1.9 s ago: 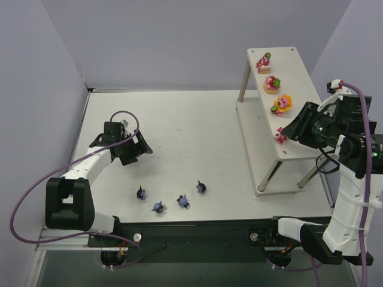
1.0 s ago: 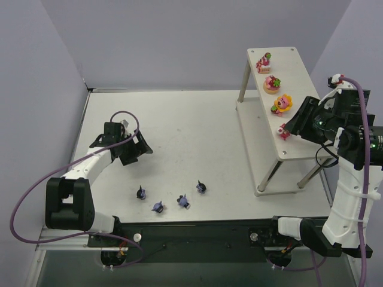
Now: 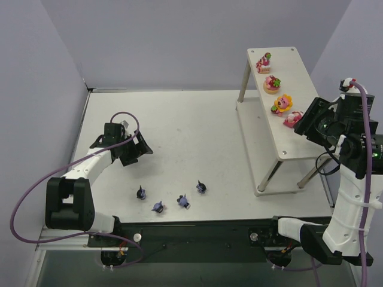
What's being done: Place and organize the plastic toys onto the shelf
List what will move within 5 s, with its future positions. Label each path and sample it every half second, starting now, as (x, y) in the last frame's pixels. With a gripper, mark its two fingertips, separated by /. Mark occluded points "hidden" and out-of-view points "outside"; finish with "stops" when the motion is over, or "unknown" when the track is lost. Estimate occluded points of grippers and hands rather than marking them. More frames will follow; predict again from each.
pink and white bear toy: (293, 119) (293, 119) (293, 120) (293, 123) (293, 128) (295, 119) (297, 126) (296, 125) (295, 125) (294, 126) (293, 128)
robot's left gripper: (138, 161)/(152, 152) (138, 161)/(152, 152) (138, 161)/(152, 152) (138, 161)/(152, 152) (138, 161)/(152, 152) (140, 158)/(155, 150) (145, 156)/(160, 150) (146, 153)/(160, 148) (142, 152)/(155, 145) stops
robot's right gripper: (294, 125)/(305, 130) (305, 109)/(313, 118) (295, 108)/(302, 117) (293, 112)/(296, 117) (294, 119)/(299, 123) (293, 109)/(300, 111) (292, 122)/(300, 122) (292, 120)/(300, 120) (290, 120)/(297, 120) (289, 122)/(297, 123) (284, 125)/(295, 126)

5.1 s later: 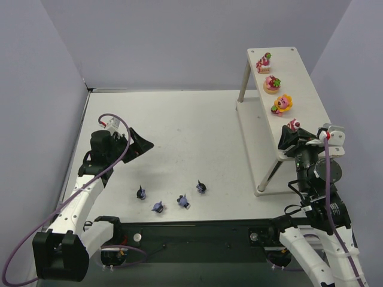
robot's left gripper: (140, 152)/(153, 144) (140, 152)/(153, 144) (140, 152)/(153, 144) (140, 151)/(153, 144) (137, 149)/(151, 143) (133, 152)/(148, 144) (130, 157)/(146, 149) (128, 160)/(144, 152) (128, 160)/(144, 154) (128, 161)/(145, 155) (129, 163)/(145, 157)
robot's right gripper: (284, 126)/(295, 127) (284, 129)/(300, 132) (283, 127)/(305, 131) (288, 125)/(312, 128) (275, 124)/(298, 120) (226, 151)/(242, 137) (177, 169)/(197, 151) (189, 175)/(205, 167) (194, 188)/(207, 183) (197, 191)/(204, 188) (201, 184)/(207, 182)

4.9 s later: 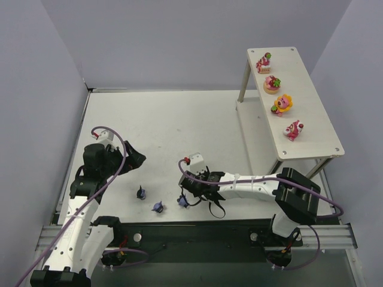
robot's left gripper: (129, 163)/(145, 157) (131, 166)/(147, 160) (133, 166)/(148, 160) (151, 174)/(166, 171) (150, 169)/(165, 166) (156, 163)/(171, 161) (178, 164)/(191, 172) (199, 159)/(208, 171) (205, 165)/(210, 177) (208, 165)/(212, 174) (209, 163)/(213, 171)
robot's right gripper: (199, 188)/(204, 186) (208, 166)/(214, 165) (212, 154)/(218, 153) (206, 169)/(212, 168) (200, 171)/(216, 167) (196, 143)/(215, 139) (208, 136)/(228, 130) (214, 141)/(233, 134) (218, 142)/(236, 134) stops

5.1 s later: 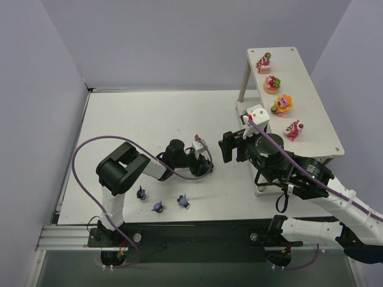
black and purple figurine: (209, 167) (212, 167) (227, 169) (247, 163) hidden hidden hidden hidden hidden (264, 170) (264, 170)
robot's left gripper: (209, 163)/(213, 170) (212, 165)/(215, 172) (226, 168)/(228, 176) (251, 160)/(252, 168) (256, 168)/(257, 176) (262, 169)/(263, 177) (265, 167)/(266, 175) (266, 167)/(267, 176) (264, 166)/(266, 180) (256, 166)/(259, 185) (225, 159)/(237, 175)
robot's right gripper: (219, 142)/(238, 134) (222, 142)/(241, 134) (226, 141)/(245, 134) (231, 141)/(250, 134) (232, 143)/(251, 135) (233, 145)/(252, 138) (233, 146)/(252, 139) stops

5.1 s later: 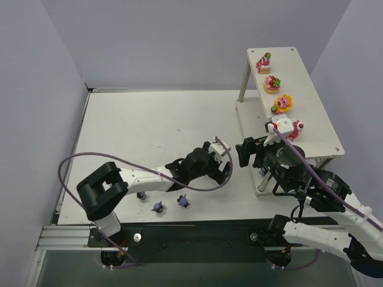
purple figurine: (183, 202) (183, 202) (183, 202) (183, 202) (183, 202) (184, 202) (188, 194) (197, 174) (215, 155) (229, 146) hidden
robot's left gripper: (218, 158)/(232, 172) (169, 166)/(187, 169) (169, 181)/(184, 185) (172, 198)/(184, 203) (174, 201)/(185, 205) (179, 200)/(187, 204) (180, 199)/(187, 202) (188, 175)/(196, 175) (210, 154)/(218, 152) (229, 149)/(236, 147) (240, 155)/(247, 152)
robot's right gripper: (236, 145)/(255, 140) (227, 152)/(245, 146) (220, 155)/(238, 148) (223, 155)/(240, 149) (224, 155)/(241, 148) (224, 155)/(241, 148) (225, 155)/(243, 148) (231, 151)/(249, 145) (236, 150)/(254, 143) (240, 151)/(258, 145) (242, 152)/(260, 146)

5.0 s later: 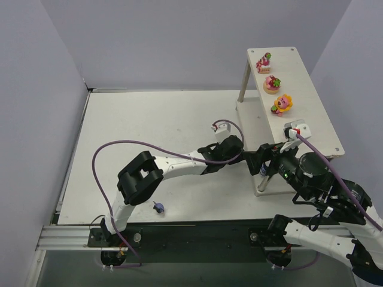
robot's left gripper: (239, 155)/(246, 152) (251, 154)/(258, 151) (253, 156)/(261, 154) (251, 156)/(259, 154) (250, 157)/(258, 155) (252, 155)/(261, 152) (252, 156)/(262, 152) (246, 158)/(258, 154) (247, 156)/(259, 152) (240, 151)/(257, 146) (178, 160)/(197, 154)

